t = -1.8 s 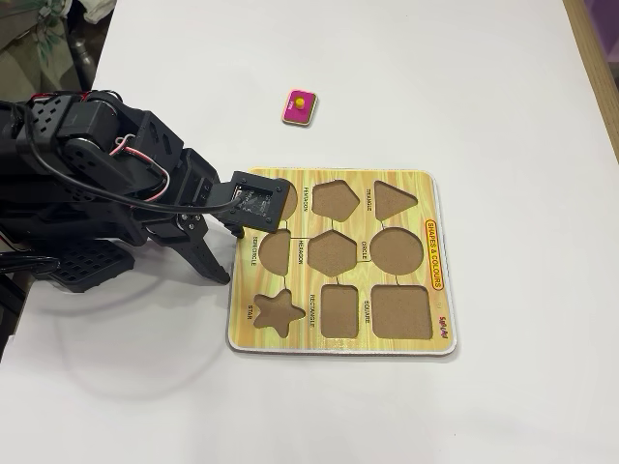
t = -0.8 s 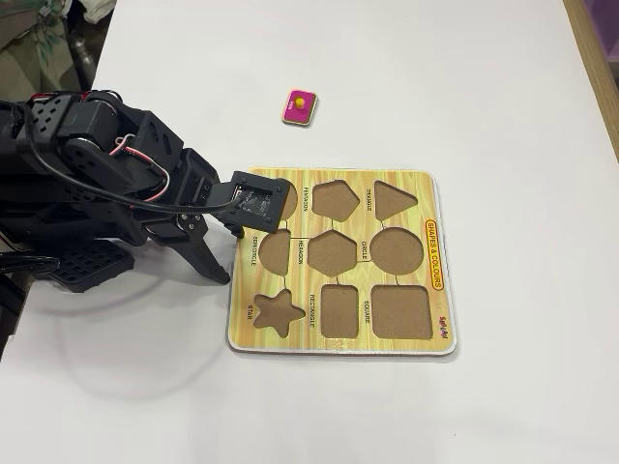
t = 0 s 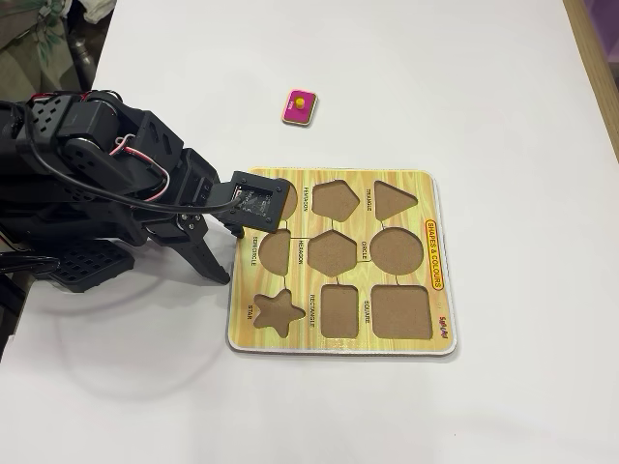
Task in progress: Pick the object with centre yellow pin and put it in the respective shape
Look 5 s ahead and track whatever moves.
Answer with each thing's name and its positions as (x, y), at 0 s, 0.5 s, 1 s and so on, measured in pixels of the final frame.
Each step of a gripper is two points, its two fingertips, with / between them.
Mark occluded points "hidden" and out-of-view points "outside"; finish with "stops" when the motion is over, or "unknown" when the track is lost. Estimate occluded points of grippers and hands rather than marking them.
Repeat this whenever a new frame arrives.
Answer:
gripper: (240, 242)/(226, 282) (240, 242)/(226, 282) (249, 221)/(235, 263) (267, 182)/(259, 225) (286, 111)/(295, 149) (254, 86)/(274, 115) (254, 85)/(276, 110) (264, 61)/(289, 83) (281, 74)/(304, 98) (303, 84)/(325, 108) (302, 90)/(324, 113)

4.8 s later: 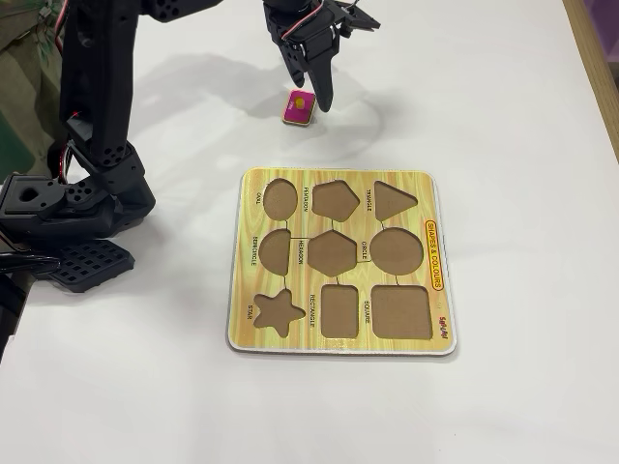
pink rectangle piece with yellow pin: (300, 107) (300, 107) (300, 107) (300, 107) (298, 107) (297, 106) (296, 105) (296, 106) (320, 139) (317, 189) (300, 248)
gripper: (302, 90)/(324, 113) (299, 99)/(320, 122) (299, 99)/(320, 122) (299, 99)/(320, 122) (295, 104)/(310, 120) (295, 103)/(301, 109) (291, 107)/(294, 110) (295, 108)/(298, 111) (317, 141)/(318, 145) (314, 187)/(316, 192) (281, 248)/(283, 253)

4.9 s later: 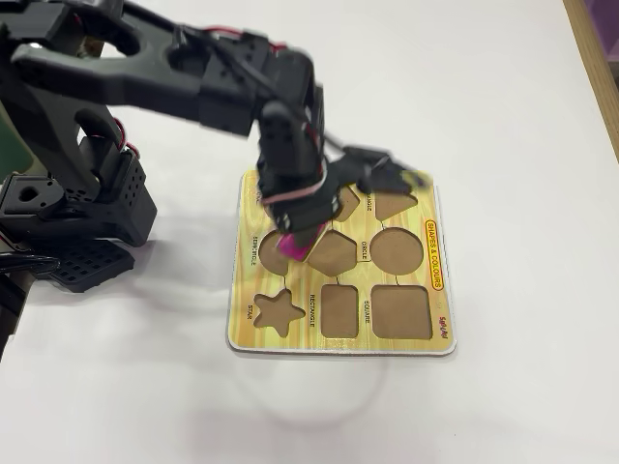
pink rectangle piece with yellow pin: (302, 239) (291, 285) (315, 304) (327, 312) (340, 321) (346, 316) (348, 302) (347, 303) (339, 306) stops
gripper: (295, 238)/(297, 244) (292, 279)/(296, 284) (316, 298)/(320, 303) (327, 315)/(332, 320) (341, 321)/(346, 325) (351, 296)/(356, 300) (346, 290)/(351, 293) (345, 295)/(350, 298) (334, 301)/(339, 304) (334, 301)/(339, 304) (338, 300)/(374, 327)

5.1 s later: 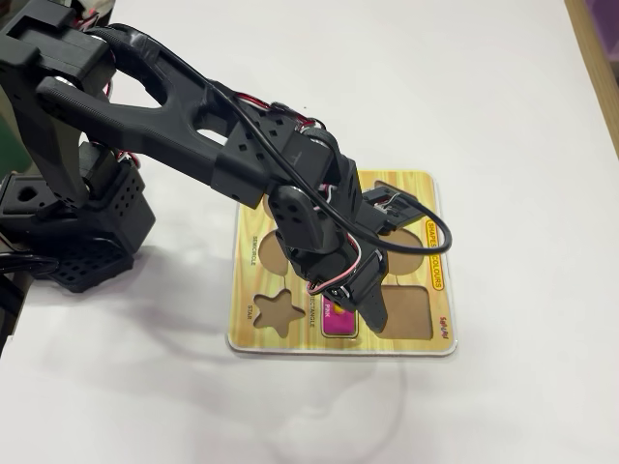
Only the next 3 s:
gripper: (341, 299)/(378, 325) (313, 283)/(344, 315) (307, 250)/(319, 289) (287, 232)/(281, 274) (272, 235)/(257, 277) (302, 232)/(292, 273) (251, 245)/(240, 283)

